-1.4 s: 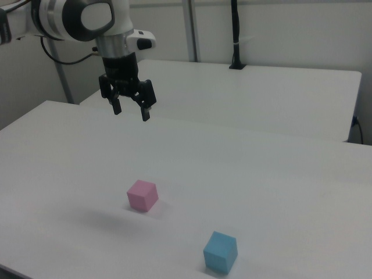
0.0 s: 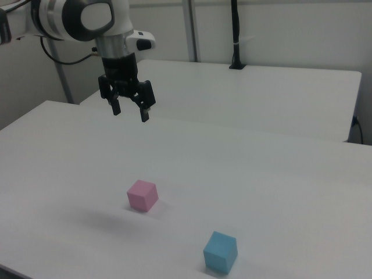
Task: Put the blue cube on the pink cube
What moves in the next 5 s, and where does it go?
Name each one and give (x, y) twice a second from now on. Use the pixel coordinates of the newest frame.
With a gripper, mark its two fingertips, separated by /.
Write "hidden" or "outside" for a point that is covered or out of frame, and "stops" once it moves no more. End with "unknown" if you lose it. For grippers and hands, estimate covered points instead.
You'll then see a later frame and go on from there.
blue cube: (220, 253) (220, 253) (220, 253) (220, 253) (220, 253) (220, 253) (209, 237) (196, 219) (183, 201) (164, 187) (145, 173)
gripper: (145, 121)/(120, 115) (143, 122)/(117, 115) (174, 134)/(142, 132) (204, 178)/(170, 173) (227, 226)/(194, 219) (235, 244)/(203, 236) (237, 253)/(205, 245) (230, 254)/(208, 248) (194, 203)/(174, 198) (160, 175)/(143, 172) (150, 173)/(134, 169)

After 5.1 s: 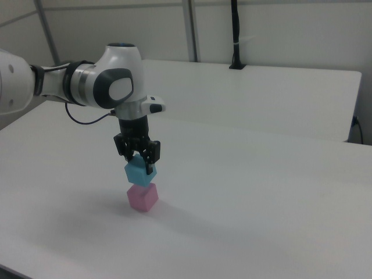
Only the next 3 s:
blue cube: (141, 170) (143, 177) (142, 179) stops
gripper: (150, 173)/(134, 169) (153, 180)/(137, 176) (153, 181)/(133, 176) (154, 175)/(133, 169) (145, 140)/(124, 134) (138, 124)/(117, 116) (148, 116)/(122, 111)

